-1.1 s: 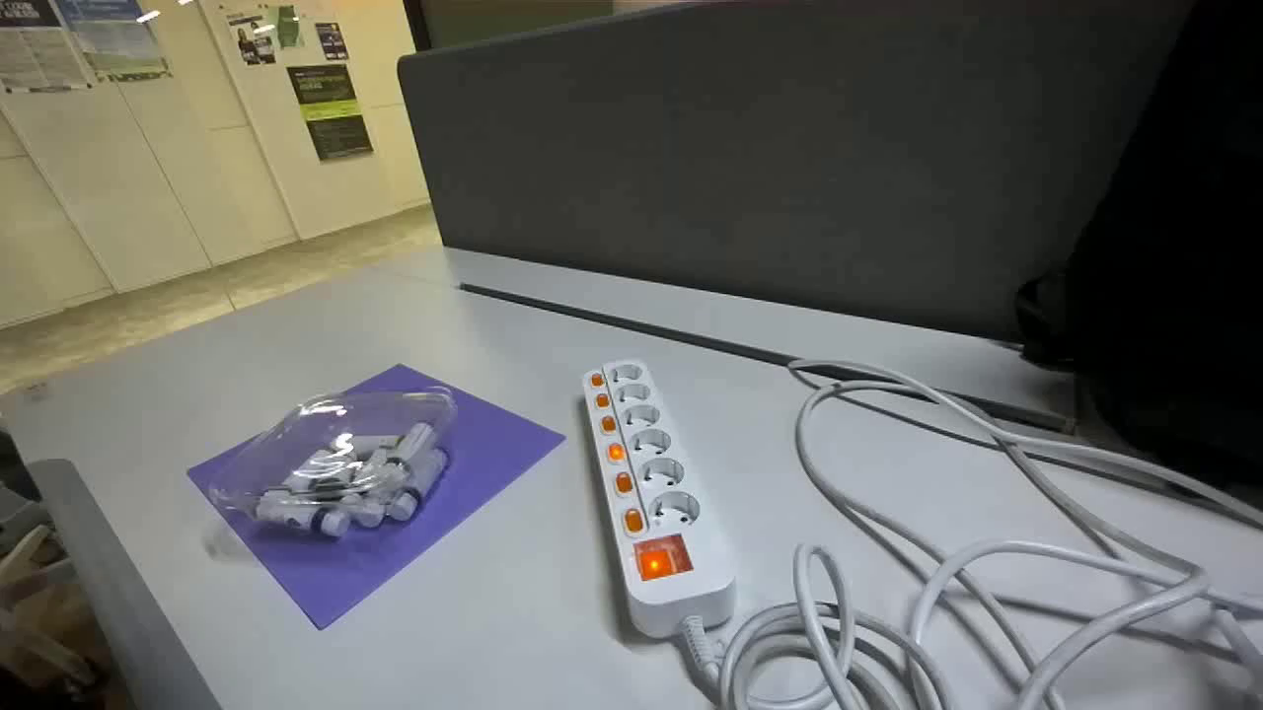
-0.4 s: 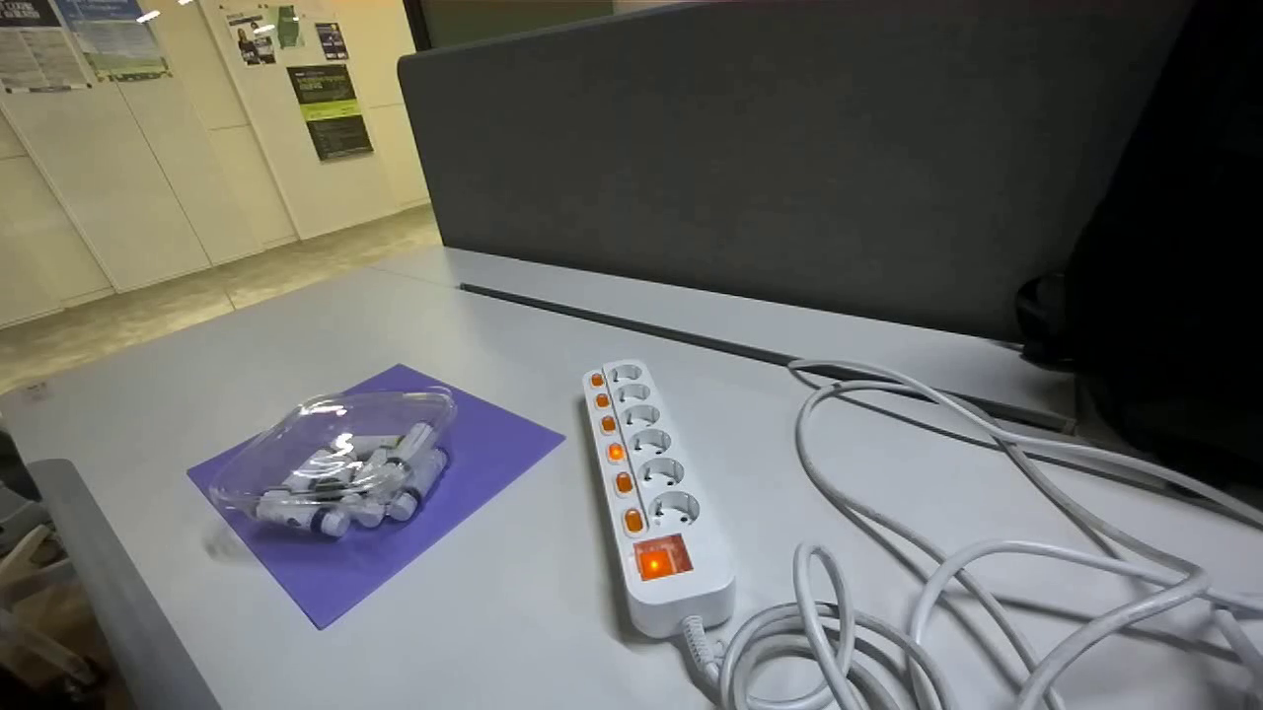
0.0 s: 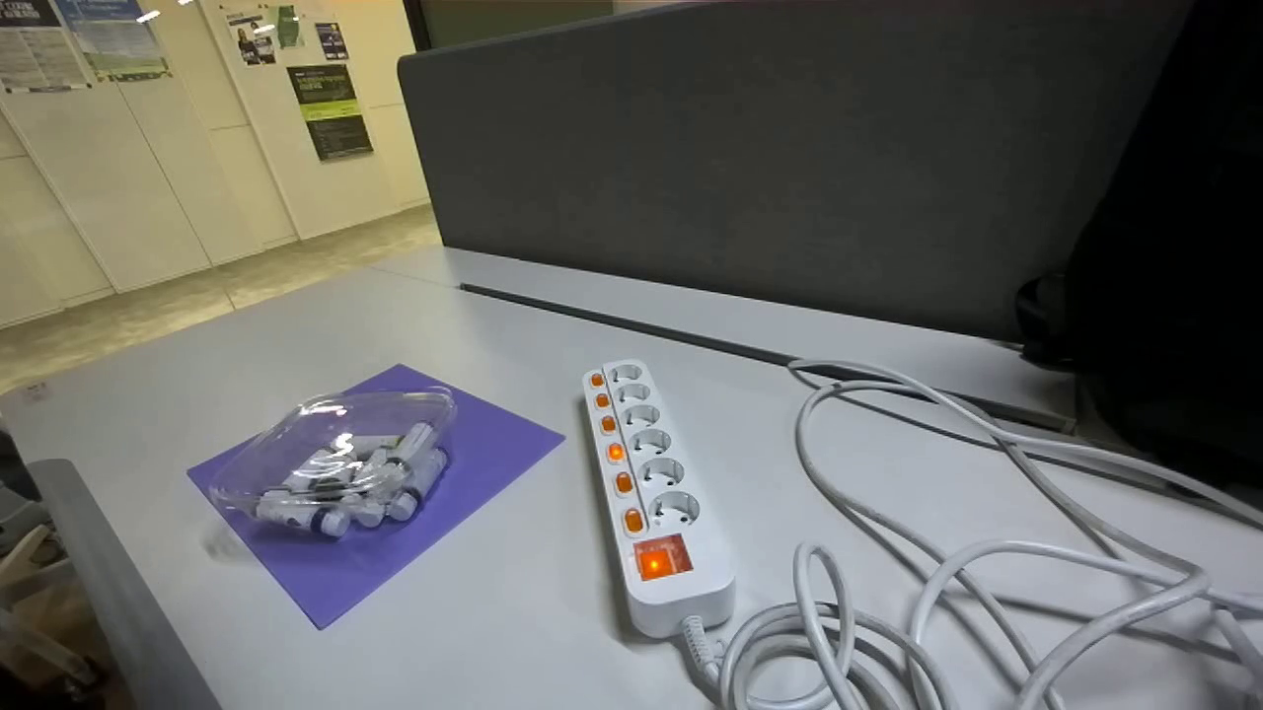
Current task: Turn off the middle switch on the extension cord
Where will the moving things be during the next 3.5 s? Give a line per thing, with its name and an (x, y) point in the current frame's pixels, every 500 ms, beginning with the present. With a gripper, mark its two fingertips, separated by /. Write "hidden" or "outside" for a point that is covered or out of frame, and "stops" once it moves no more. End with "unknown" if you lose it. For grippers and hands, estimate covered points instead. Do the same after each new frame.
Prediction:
black robot gripper: outside (425, 130)/(537, 129) (524, 270)/(565, 280) (569, 347)/(582, 343) (587, 385)/(601, 381) (595, 403)/(608, 399) (603, 422)/(615, 418) (608, 434)/(620, 430)

